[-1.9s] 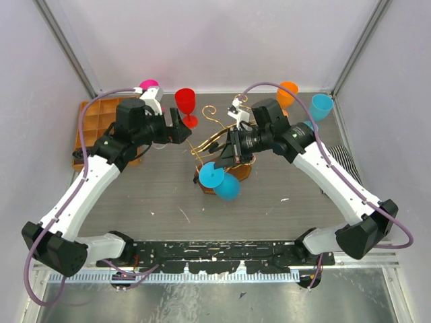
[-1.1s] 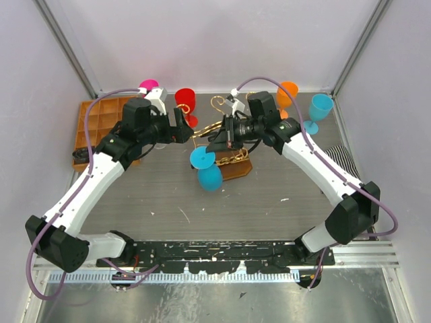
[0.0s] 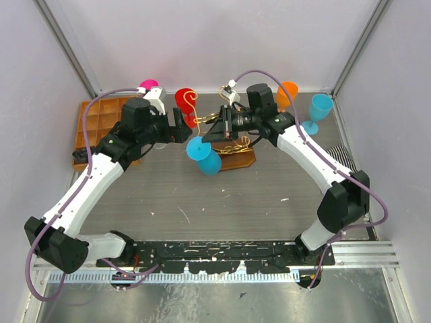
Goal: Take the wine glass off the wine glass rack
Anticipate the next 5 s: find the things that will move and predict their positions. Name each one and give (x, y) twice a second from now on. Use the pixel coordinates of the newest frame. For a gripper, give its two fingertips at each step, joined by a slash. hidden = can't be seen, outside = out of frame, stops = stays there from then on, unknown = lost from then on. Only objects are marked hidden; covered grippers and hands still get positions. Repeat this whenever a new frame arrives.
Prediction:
blue plastic wine glass: (205, 157) (201, 153) (216, 134) (211, 148) (210, 164) (215, 162) (215, 164) (213, 166) (209, 169) (207, 170) (206, 170)
gold wire glass rack with wooden base: (227, 132) (227, 133) (231, 129) (231, 129) (231, 129) (231, 129) (231, 129) (228, 132) (224, 135) (221, 137) (220, 137)
robot's left gripper: (170, 129)/(191, 130) (164, 128)/(187, 129) (159, 128)/(182, 128) (140, 127)/(164, 124) (114, 129)/(137, 120) (100, 134)/(122, 120) (97, 134)/(119, 120) (97, 136)/(119, 121) stops
robot's right gripper: (203, 141)/(203, 141) (203, 129)/(203, 130) (217, 116)/(217, 116) (205, 135)/(205, 135) (194, 168)/(194, 168) (190, 175)/(190, 175) (194, 182)/(194, 182) (195, 185)/(195, 185) (194, 189)/(194, 189) stops

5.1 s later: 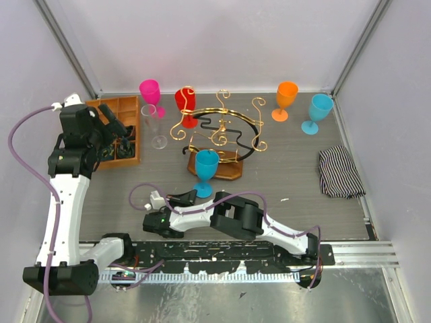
blue plastic wine glass: (205, 170) (205, 170) (205, 170) (205, 170) (205, 171) (207, 175) (207, 182) (203, 183) stops
gold wire glass rack with wooden base: (220, 137) (220, 137) (220, 137) (219, 137) (218, 137) (220, 139) (223, 139) (228, 137) stops
robot's left gripper: (99, 138)/(121, 124) (119, 123)/(139, 112) (162, 102)/(181, 101) (173, 120)/(187, 120) (184, 123)/(184, 123) (187, 125)/(187, 125) (187, 125)/(187, 125) (195, 125)/(195, 125) (197, 123)/(197, 123) (195, 125)/(196, 125) (187, 125)/(197, 126)
robot's right gripper: (196, 191)/(196, 191) (196, 191)/(196, 191) (196, 191)/(196, 191) (196, 191)/(196, 191) (196, 192)/(196, 192) (197, 198)/(197, 198) (190, 210)/(190, 209) (192, 207)/(192, 207) (199, 198)/(199, 197) (197, 199)/(198, 193) (182, 207)/(188, 192)

